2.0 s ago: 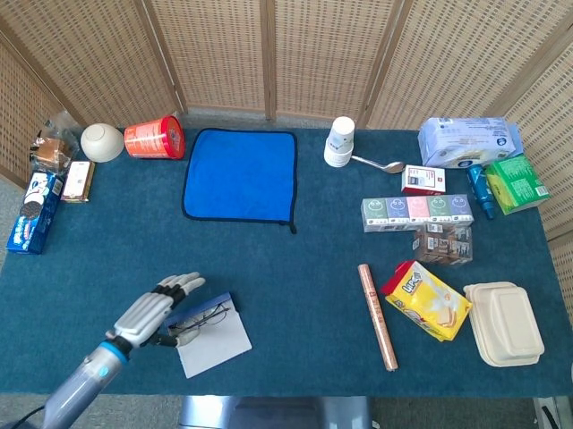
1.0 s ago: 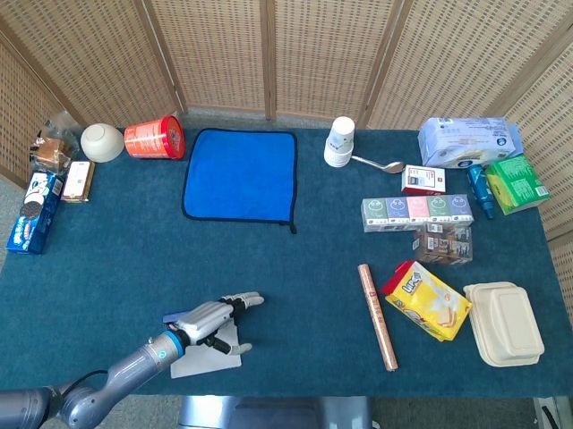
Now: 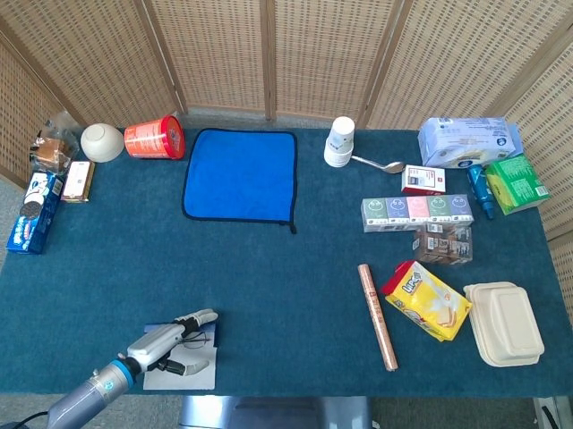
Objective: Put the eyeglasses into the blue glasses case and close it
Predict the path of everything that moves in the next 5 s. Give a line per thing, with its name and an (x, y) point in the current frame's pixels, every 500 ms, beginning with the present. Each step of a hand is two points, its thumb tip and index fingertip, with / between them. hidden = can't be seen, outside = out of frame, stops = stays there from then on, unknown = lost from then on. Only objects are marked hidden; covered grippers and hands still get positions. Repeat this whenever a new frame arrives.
blue glasses case: (180, 356) (176, 365) (173, 372) stops
thin black-framed eyeglasses: (180, 340) (177, 349) (174, 356) stops
left robot hand: (209, 362)/(217, 316) (206, 376)/(217, 328) (199, 381)/(209, 332) (181, 374)/(186, 321) (153, 385)/(159, 333) (131, 405)/(143, 359) (124, 415)/(136, 370) (110, 410)/(119, 367) (119, 410)/(133, 370) (131, 407)/(146, 368) (139, 404)/(154, 364)
right robot hand: outside outside (571, 362)/(571, 308) (556, 353)/(571, 299) (528, 341)/(555, 287) (516, 337)/(542, 283) (526, 340)/(555, 288) (529, 342)/(560, 289) (536, 345)/(571, 292) (544, 349)/(571, 296) (555, 353)/(571, 301)

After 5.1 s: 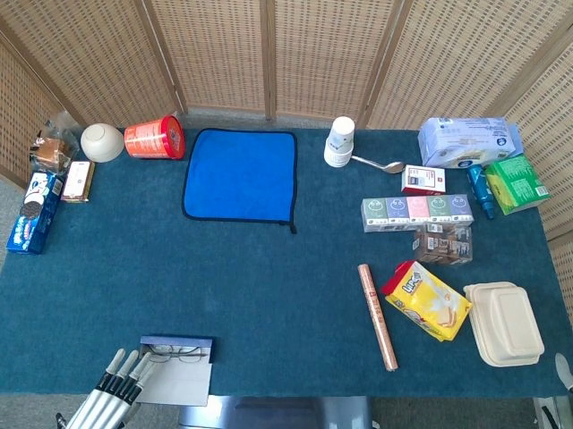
blue glasses case: (175, 370) (180, 360) (184, 348) (186, 348) (186, 349) (186, 348) (184, 346) (183, 344) (177, 341) (170, 331) (166, 328)
thin black-framed eyeglasses: (176, 354) (182, 346) (185, 343) (186, 342) (187, 341) (187, 341) (185, 341) (184, 340) (177, 340) (170, 332) (166, 328)
left robot hand: (141, 403)/(156, 363) (148, 389)/(160, 348) (160, 371)/(167, 329) (166, 371)/(167, 335) (170, 373)/(167, 342) (168, 371)/(165, 350) (165, 367)/(163, 352) (164, 364)/(162, 350) (155, 360)/(151, 346) (145, 341)/(142, 329) (141, 333)/(139, 321)
right robot hand: (558, 354)/(571, 302) (565, 358)/(571, 305) (571, 362)/(571, 309) outside outside outside outside outside outside outside outside

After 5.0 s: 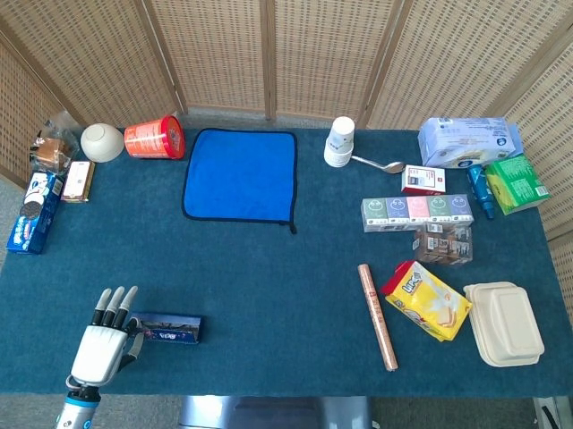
blue glasses case: (166, 328) (165, 327) (164, 326) (164, 324) (163, 324) (163, 324) (165, 323) (168, 318) (173, 292) (194, 270) (207, 271)
left robot hand: (141, 333)/(139, 321) (138, 326)/(141, 298) (138, 321)/(140, 282) (141, 308)/(142, 268) (137, 321)/(138, 274) (135, 349)/(143, 298) (151, 340)/(159, 297) (160, 331)/(163, 296) (167, 304)/(165, 273) (188, 282)/(187, 252) (198, 284)/(204, 243)

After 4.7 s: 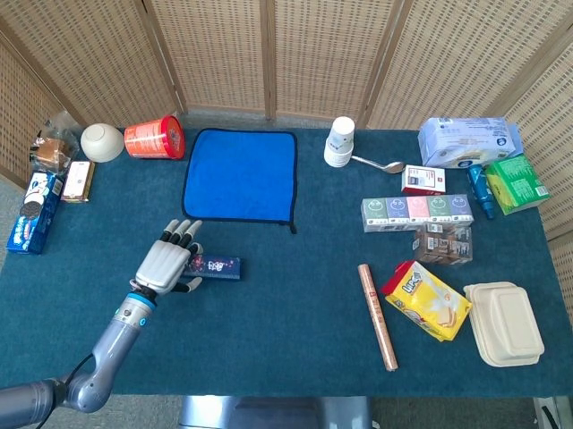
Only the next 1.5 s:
left robot hand: (201, 279)/(201, 248) (196, 287)/(206, 240) (155, 290)/(152, 238) (88, 318)/(66, 266)
right robot hand: outside outside (538, 327)/(571, 273) (501, 308)/(519, 253)

